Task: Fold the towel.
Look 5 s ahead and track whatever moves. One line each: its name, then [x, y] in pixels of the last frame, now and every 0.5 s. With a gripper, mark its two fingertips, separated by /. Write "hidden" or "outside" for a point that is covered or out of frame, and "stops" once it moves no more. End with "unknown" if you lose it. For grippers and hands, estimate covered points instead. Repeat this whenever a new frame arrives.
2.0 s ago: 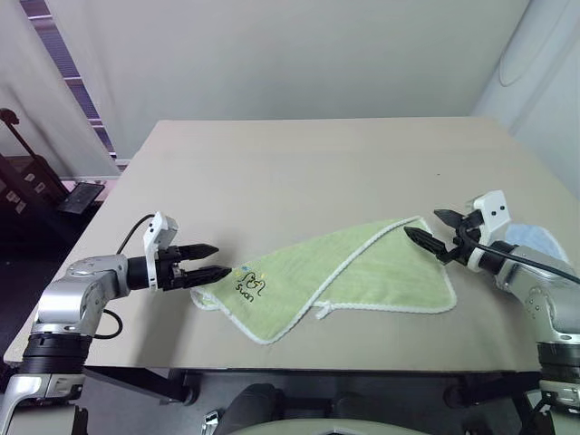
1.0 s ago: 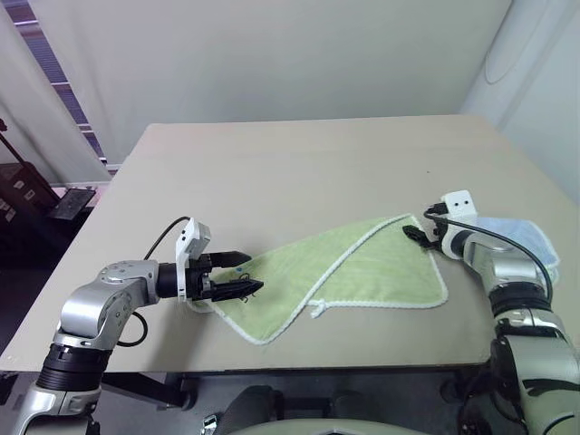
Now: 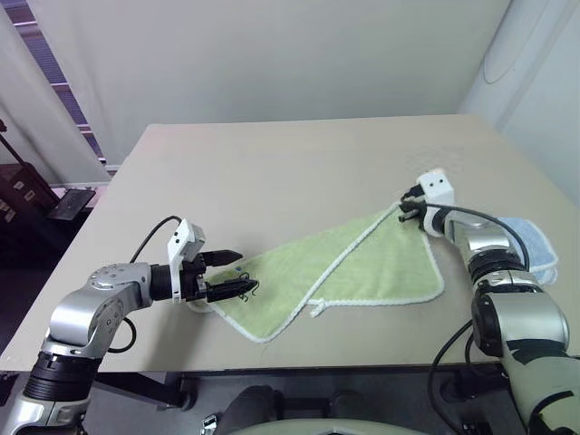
green towel: [324, 270] [341, 226] [350, 204] [356, 190] [357, 190] [359, 188] [359, 188] [338, 159] [334, 180] [328, 217] [328, 248]
left gripper: [244, 256]/[258, 283] [261, 248]/[273, 281] [305, 258]/[318, 291] [333, 267]/[346, 297] [333, 271]/[342, 291] [333, 282]/[336, 285] [281, 220]/[284, 224] [225, 119]/[227, 121] [210, 143]/[213, 146] [192, 185]/[195, 189] [188, 225]/[191, 228]
right gripper: [402, 201]/[400, 205] [427, 111]/[424, 114] [421, 84]/[418, 86] [420, 68]/[416, 70] [424, 70]/[420, 73] [430, 69]/[427, 72] [438, 80]/[434, 82] [460, 84]/[457, 88] [462, 135]/[458, 139] [467, 202]/[462, 206] [474, 235]/[469, 238]

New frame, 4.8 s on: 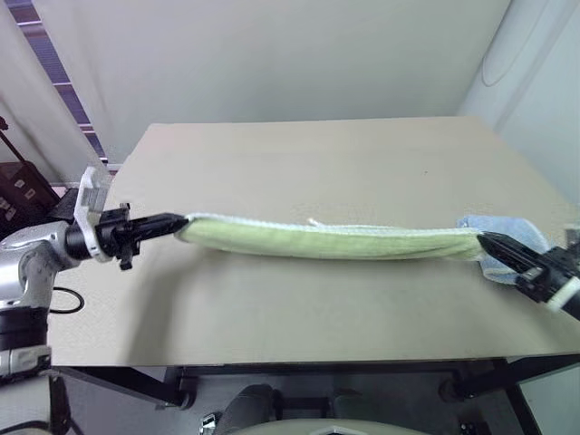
green towel: [329, 240] [327, 259] [324, 275] [319, 271] [317, 269] [317, 269] [317, 269] [317, 269] [316, 270] [299, 268] [285, 268]
left gripper: [187, 217]/[189, 220] [191, 236]/[193, 239] [198, 248]/[201, 252] [203, 243]/[206, 246] [190, 229]/[203, 237] [210, 217]/[225, 233] [238, 225]/[249, 246] [242, 234]/[253, 258] [238, 233]/[250, 257] stops
right gripper: [481, 233]/[477, 236] [462, 238]/[458, 242] [437, 241]/[432, 244] [419, 237]/[415, 239] [429, 225]/[423, 227] [433, 242]/[427, 250] [422, 268]/[421, 284] [418, 267]/[422, 286] [415, 264]/[419, 272] [364, 261]/[366, 264] [320, 271]/[322, 274]

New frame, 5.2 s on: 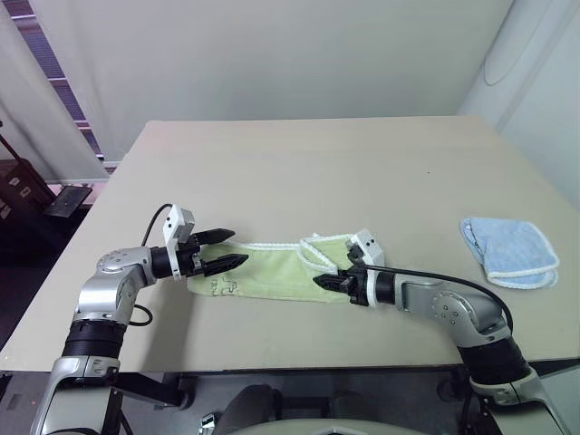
green towel: [284, 269] [284, 269] [284, 269] [284, 269] [284, 269] [284, 269] [284, 269] [285, 268] [289, 268] [312, 264] [325, 266]
left gripper: [236, 233]/[249, 256] [260, 228]/[269, 243] [306, 252]/[308, 255] [307, 260]/[309, 268] [249, 241]/[253, 251] [196, 279]/[203, 276] [199, 294]/[210, 278] [204, 284]/[216, 268] [222, 273]/[226, 269] [299, 258]/[302, 255] [351, 278]/[353, 276]
right gripper: [313, 278]/[315, 281] [330, 244]/[319, 254] [340, 246]/[337, 249] [332, 256]/[329, 258] [329, 239]/[327, 242] [324, 238]/[322, 240] [326, 235]/[324, 237] [335, 228]/[332, 231] [346, 229]/[342, 231] [371, 230]/[369, 232] [397, 237]/[394, 239]

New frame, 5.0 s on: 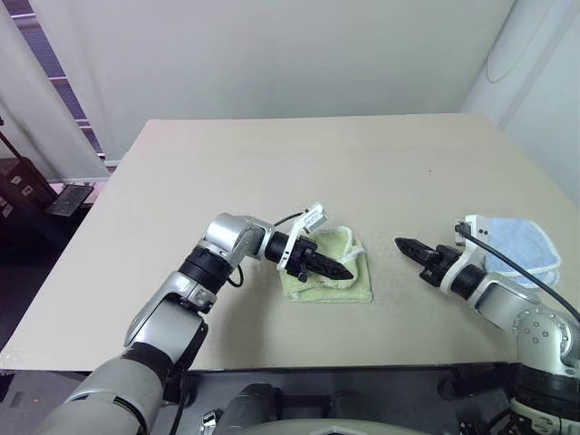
green towel: [325, 266] [328, 266] [329, 266] [331, 266] [327, 270] [325, 268] [327, 269] [337, 270] [352, 272] [351, 267] [311, 233]
left gripper: [351, 278]/[353, 276] [341, 269]/[344, 268] [327, 254]/[330, 256] [323, 245]/[324, 247] [319, 272]/[321, 275] [279, 248]/[284, 259] [279, 275]/[293, 270] [301, 277]/[317, 263] [328, 281]/[343, 271] [333, 273]/[339, 270] [290, 233]/[295, 230]
right gripper: [397, 237]/[394, 239] [381, 233]/[378, 236] [358, 225]/[355, 228] [337, 226]/[333, 228] [334, 270]/[331, 273] [345, 242]/[333, 256] [364, 249]/[349, 257] [374, 251]/[360, 256] [384, 253]/[368, 263] [396, 256]/[379, 272] [396, 248]/[378, 265]

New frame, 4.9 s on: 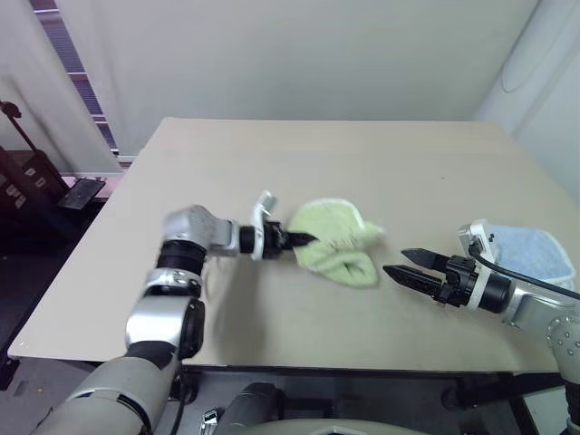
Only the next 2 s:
green towel: [335, 242] [215, 198] [183, 214] [178, 227] [180, 240]
left gripper: [313, 241]/[318, 238] [200, 201]/[205, 198] [179, 223]/[183, 218] [171, 236]/[176, 230] [178, 260]/[183, 229]
right gripper: [401, 251]/[382, 266] [378, 235]/[362, 258] [355, 231]/[343, 256] stops

